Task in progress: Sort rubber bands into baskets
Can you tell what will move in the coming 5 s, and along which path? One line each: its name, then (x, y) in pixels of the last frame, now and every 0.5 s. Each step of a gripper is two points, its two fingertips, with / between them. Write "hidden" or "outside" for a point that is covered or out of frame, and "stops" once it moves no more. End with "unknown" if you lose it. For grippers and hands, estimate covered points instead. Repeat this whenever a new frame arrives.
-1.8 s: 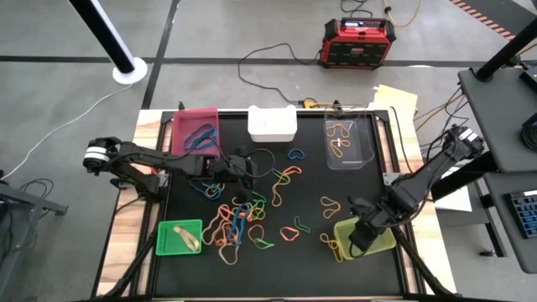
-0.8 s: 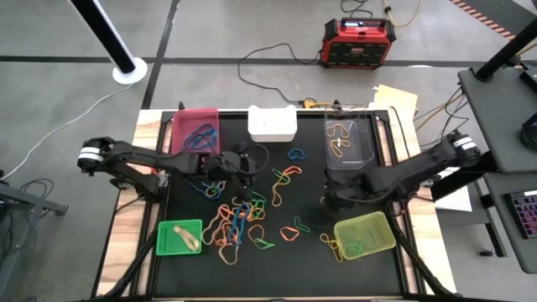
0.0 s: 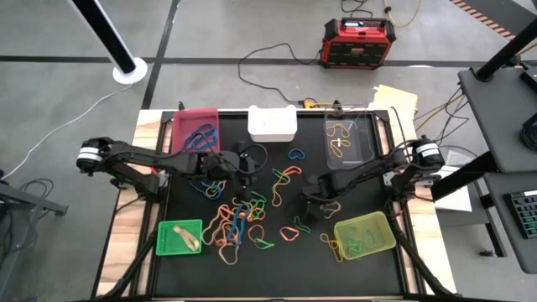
yellow rubber band: (331, 206) (331, 207) (326, 207) hidden hidden (341, 130) hidden hidden hidden (339, 132) (339, 132)
left gripper: (250, 192)/(247, 196) (250, 192)/(247, 196) (250, 191)/(247, 195) (250, 199)/(245, 203) (249, 209)/(242, 213) (249, 211)/(239, 215) (246, 214)/(236, 219) (243, 217)/(233, 223) (242, 219)/(231, 225) (244, 219)/(233, 226) (244, 223)/(234, 229)
right gripper: (321, 202)/(326, 210) (322, 206)/(324, 208) (319, 199)/(321, 201) (323, 169)/(324, 171) (329, 135)/(330, 138) (331, 127)/(332, 131) (327, 134)/(327, 140) (322, 142)/(323, 150) (316, 152)/(317, 161) (312, 160)/(313, 170) (311, 160)/(312, 170)

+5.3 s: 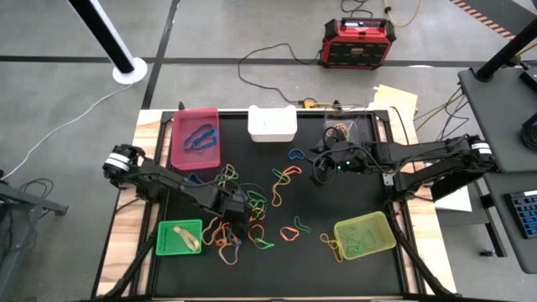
blue rubber band: (237, 225) (237, 225) (237, 225) (237, 226) (237, 226) hidden hidden (194, 138) (190, 138) hidden (191, 135)
left gripper: (244, 226)/(234, 232) (243, 228)/(235, 232) (242, 229)/(236, 232) (241, 230)/(237, 232) (245, 223)/(242, 225) (248, 193)/(246, 195) (233, 157)/(230, 159) (210, 136)/(206, 138) (211, 137)/(202, 142) (216, 166)/(208, 171) (223, 202)/(214, 209)

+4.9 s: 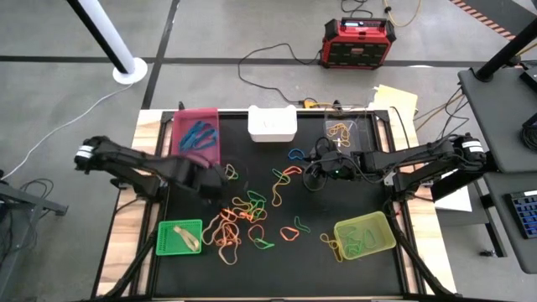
beige rubber band: (216, 225) (216, 225) (216, 225) (216, 225) (215, 226) (215, 227) hidden hidden hidden (174, 243) (176, 239)
left gripper: (222, 198)/(213, 205) (227, 220)/(218, 226) (227, 220)/(218, 226) (224, 221)/(220, 224) (224, 221)/(222, 223) (224, 222)/(221, 223) (209, 230)/(206, 231) (190, 240)/(187, 242) (187, 244)/(184, 245) (187, 244)/(182, 247) (191, 241)/(180, 247)

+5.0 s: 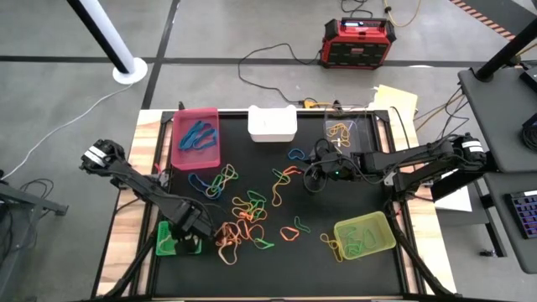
orange rubber band: (247, 216) (247, 216) (247, 216) (247, 216) (247, 216) (247, 216) (246, 219) (243, 219) (256, 187) (265, 132) hidden
left gripper: (191, 241)/(180, 247) (206, 234)/(196, 241) (221, 228)/(212, 235) (236, 221)/(227, 229) (241, 218)/(234, 226) (244, 217)/(238, 224) (243, 218)/(240, 222) (243, 215)/(241, 218) (255, 186)/(253, 188) (263, 132)/(261, 135) (269, 119)/(268, 122)

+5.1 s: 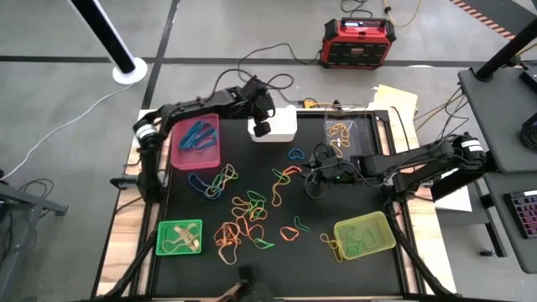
yellow rubber band: (280, 190) (280, 190) (280, 190) (280, 190) (280, 190) (280, 190) (280, 190) (280, 190) (282, 192) (291, 198) (296, 207)
left gripper: (271, 119)/(269, 122) (269, 117)/(272, 125) (257, 138)/(257, 148) (248, 163)/(248, 172) (235, 172)/(233, 182) (231, 174)/(230, 184) stops
right gripper: (303, 165)/(304, 175) (303, 165)/(304, 175) (304, 167)/(304, 177) (296, 172)/(298, 182) (282, 177)/(285, 186) (279, 178)/(282, 185) (279, 178)/(281, 183) (279, 178)/(281, 181) (281, 178)/(283, 180) (294, 188)/(296, 191) (315, 206)/(317, 209)

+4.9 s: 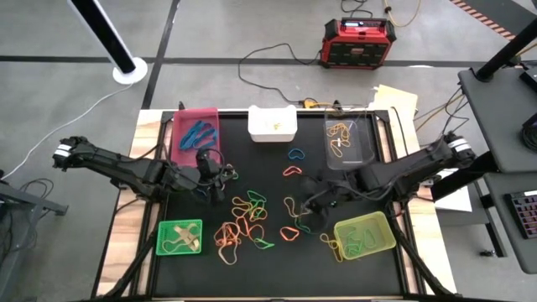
green rubber band: (257, 197) (257, 197) (257, 197) (257, 197) (257, 197) (257, 197) (257, 197) (260, 193) (266, 186) (272, 189) (274, 188)
left gripper: (231, 174)/(229, 184) (231, 174)/(229, 184) (232, 177)/(230, 186) (240, 190)/(236, 199) (245, 199)/(239, 207) (248, 196)/(243, 203) (251, 194)/(248, 199) (251, 191)/(250, 194) (257, 185)/(256, 187) (263, 186)/(262, 189) (266, 185)/(264, 188)
right gripper: (310, 202)/(311, 205) (336, 222)/(339, 225) (347, 232)/(355, 237) (332, 225)/(340, 232) (321, 224)/(329, 231) (320, 226)/(328, 233) (320, 227)/(327, 234) (313, 222)/(321, 230) (300, 211)/(307, 220) (292, 208)/(298, 216) (291, 209)/(297, 216)

